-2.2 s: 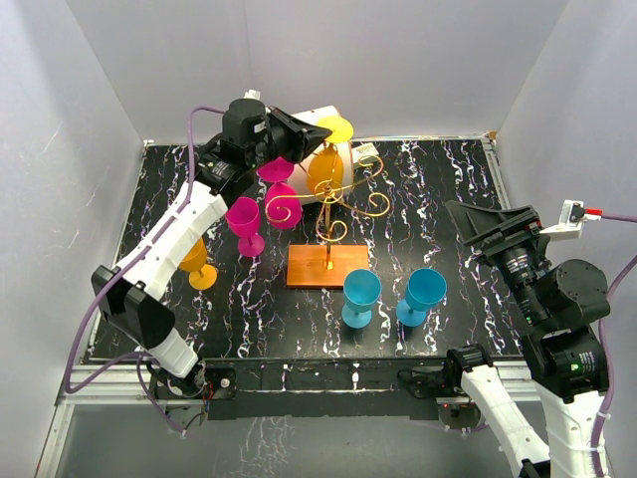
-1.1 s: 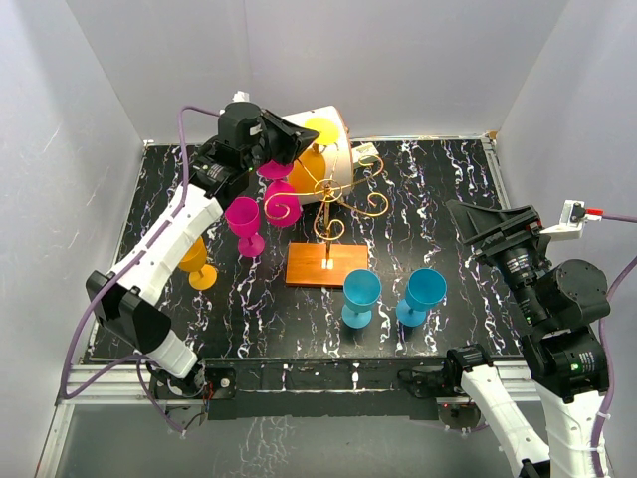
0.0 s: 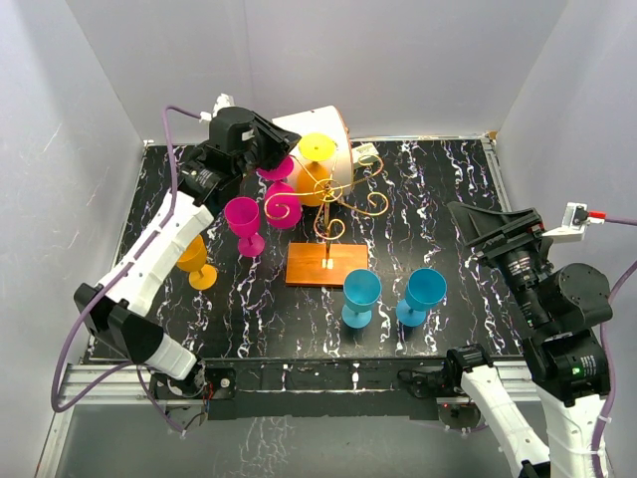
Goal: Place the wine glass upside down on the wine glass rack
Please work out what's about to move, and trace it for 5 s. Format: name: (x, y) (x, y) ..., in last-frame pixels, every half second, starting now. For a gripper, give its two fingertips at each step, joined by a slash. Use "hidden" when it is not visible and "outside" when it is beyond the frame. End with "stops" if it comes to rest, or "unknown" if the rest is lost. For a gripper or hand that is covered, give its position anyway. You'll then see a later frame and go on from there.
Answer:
blue wine glass: (421, 296) (421, 296) (421, 296) (421, 296) (422, 296) (425, 282) (451, 245) (477, 189) (467, 169) (455, 150) (444, 147)
robot's left gripper: (294, 142)/(297, 136) (285, 140)/(291, 134) (249, 177)/(274, 175) (232, 212)/(265, 222) (229, 200)/(264, 212) (226, 190)/(261, 206) (253, 178)/(282, 199) (318, 158)/(331, 165) (378, 153)/(393, 146) (410, 149)/(427, 142) (410, 128)/(418, 122)
robot's right gripper: (452, 201)/(463, 214) (432, 213)/(449, 227) (426, 251)/(447, 261) (417, 262)/(436, 271) (395, 274)/(412, 280) (407, 277)/(410, 278) (443, 234)/(445, 235) (475, 195)/(477, 196) (493, 166)/(495, 166) (467, 165)/(468, 165) (448, 169)/(449, 169)

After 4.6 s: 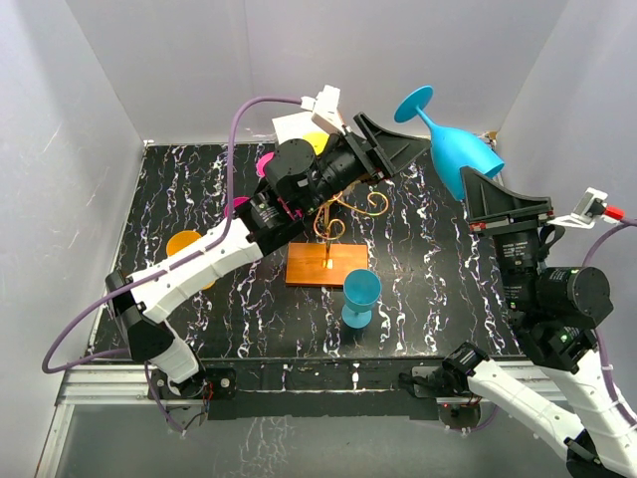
blue wine glass: (454, 147) (443, 147) (432, 147) (426, 150) (415, 166) (418, 189) (420, 197) (424, 202) (436, 207) stops
robot's left gripper: (411, 148)/(428, 140) (410, 127)/(418, 121) (412, 117)/(413, 117) (404, 118)/(406, 117) (417, 143)/(418, 144) (425, 173)/(426, 175) (429, 190)/(429, 192) (427, 193)/(428, 195) (413, 191)/(427, 208) (403, 190)/(412, 186) (409, 201)/(415, 195)
robot's right gripper: (464, 165)/(465, 166) (446, 170)/(446, 170) (439, 181)/(440, 180) (434, 198)/(453, 197) (469, 196)/(495, 203) (454, 164)/(462, 178) (444, 168)/(449, 182) (437, 180)/(437, 182) (450, 187)/(451, 189) (449, 195)/(450, 197) (444, 196)/(445, 198)

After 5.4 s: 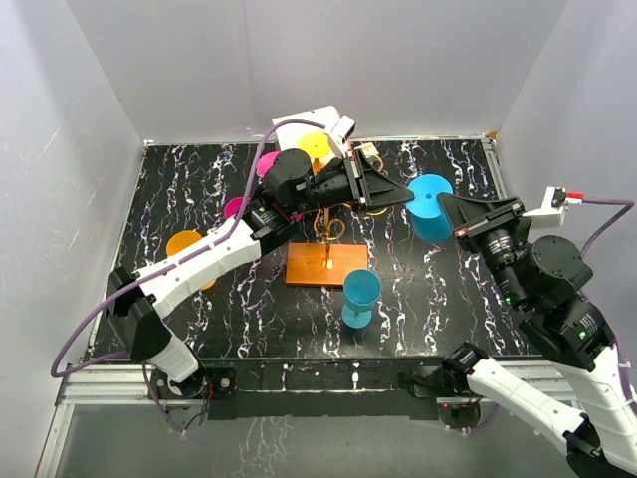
blue wine glass: (431, 208) (432, 203) (434, 197) (428, 171) (410, 158) (385, 156) (371, 151) (363, 156) (355, 161) (354, 169) (355, 177)
robot's left gripper: (413, 196)/(414, 196) (415, 191)/(416, 190) (418, 183)/(418, 182) (415, 149)/(415, 149) (409, 138)/(409, 137) (373, 136)/(373, 136) (364, 134)/(365, 133) (353, 137)/(353, 137) (346, 142)/(346, 141) (345, 154)/(346, 153) (344, 159)/(344, 158)
robot's right gripper: (440, 193)/(441, 195) (440, 189)/(441, 190) (435, 184)/(441, 196) (451, 187)/(459, 204) (456, 189)/(465, 208) (460, 190)/(468, 208) (457, 189)/(465, 207) stops

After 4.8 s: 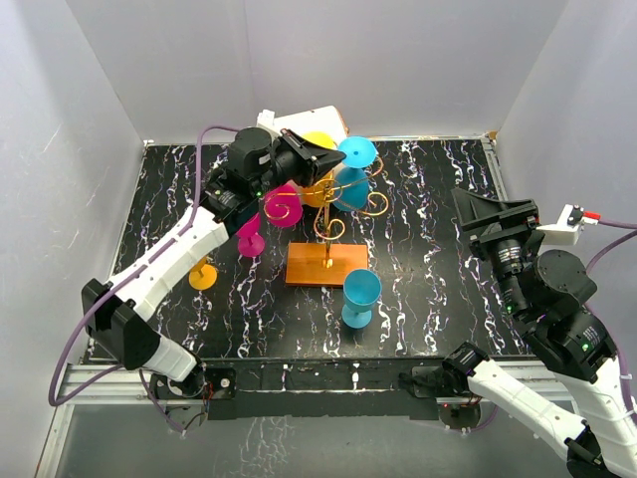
blue wine glass: (353, 174) (359, 178) (368, 176) (370, 174) (364, 169) (359, 173) (357, 178) (356, 182) (360, 182) stops
robot's left gripper: (343, 155)/(343, 154) (348, 163)/(349, 162) (360, 156)/(361, 156) (365, 151)/(365, 150) (359, 149)/(359, 149) (353, 154)/(354, 153) (349, 163)/(351, 160) (345, 165)/(350, 159) (336, 167)/(343, 160) (294, 194)/(309, 198) (237, 232)/(268, 245)
robot's right gripper: (455, 189)/(462, 207) (454, 189)/(462, 207) (450, 190)/(458, 209) (450, 190)/(458, 209) (450, 190)/(458, 209) (448, 192)/(456, 210) (448, 192)/(456, 210) (445, 193)/(454, 212) (409, 225)/(428, 240) (378, 257)/(402, 266) (369, 274)/(392, 279)

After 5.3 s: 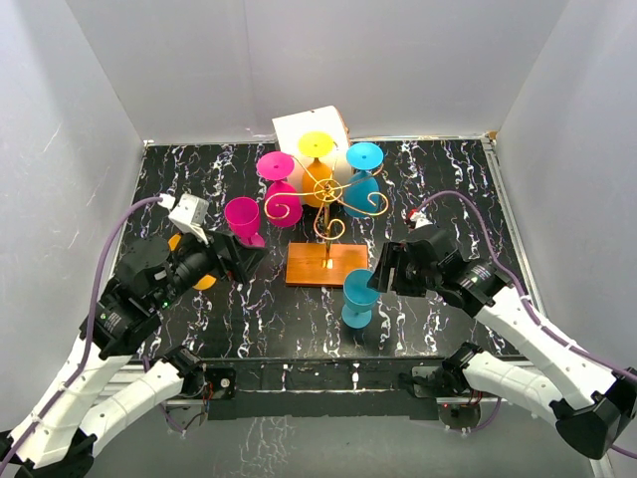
light blue wine glass: (360, 297) (361, 295) (376, 276) (402, 250) (438, 218) (460, 194) (446, 194) (433, 194) (423, 193) (412, 194) (406, 198)
robot's left gripper: (235, 236)/(267, 247) (233, 235)/(266, 245) (245, 222)/(274, 240) (270, 194)/(294, 216) (313, 178)/(329, 190) (369, 195)/(382, 207) (387, 186)/(403, 190) (397, 173)/(404, 172) (405, 169)/(407, 168) (402, 162)/(403, 163) (399, 164)/(400, 164)
robot's right gripper: (370, 283)/(391, 286) (382, 289)/(386, 289) (392, 278)/(394, 279) (431, 255)/(433, 256) (458, 232)/(459, 233) (488, 212)/(489, 213) (481, 209)/(482, 210) (457, 207)/(458, 207) (440, 209)/(441, 209) (425, 214)/(426, 214) (419, 220)/(423, 218)

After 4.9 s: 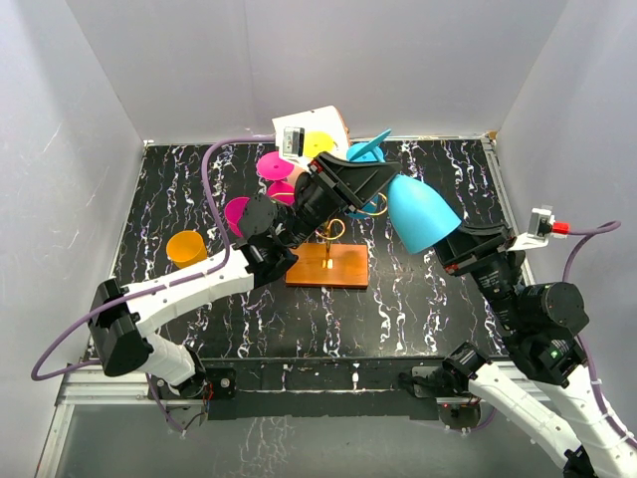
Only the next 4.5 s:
blue wine glass: (363, 180) (363, 180) (363, 180) (363, 180) (363, 180) (363, 180) (364, 181) (364, 187) (363, 194) (363, 194)
light blue wine glass: (410, 197) (392, 202) (381, 216) (382, 241) (381, 252) (380, 259) (390, 258) (409, 256) (413, 252) (411, 248)
robot's left gripper: (400, 163)/(400, 163) (385, 164)/(386, 165) (378, 180)/(380, 182) (393, 223)/(394, 227) (395, 239)/(395, 244) (394, 252)/(394, 257) (391, 247)/(395, 263) (376, 252)/(385, 269) (371, 246)/(383, 259) (372, 236)/(384, 240)
robot's right gripper: (422, 216)/(423, 215) (418, 240)/(432, 235) (459, 236)/(472, 232) (431, 224)/(444, 223) (413, 235)/(421, 236) (395, 234)/(400, 237) (399, 235)/(400, 236) (419, 241)/(420, 241) (420, 239)/(422, 240) (422, 235)/(422, 235)

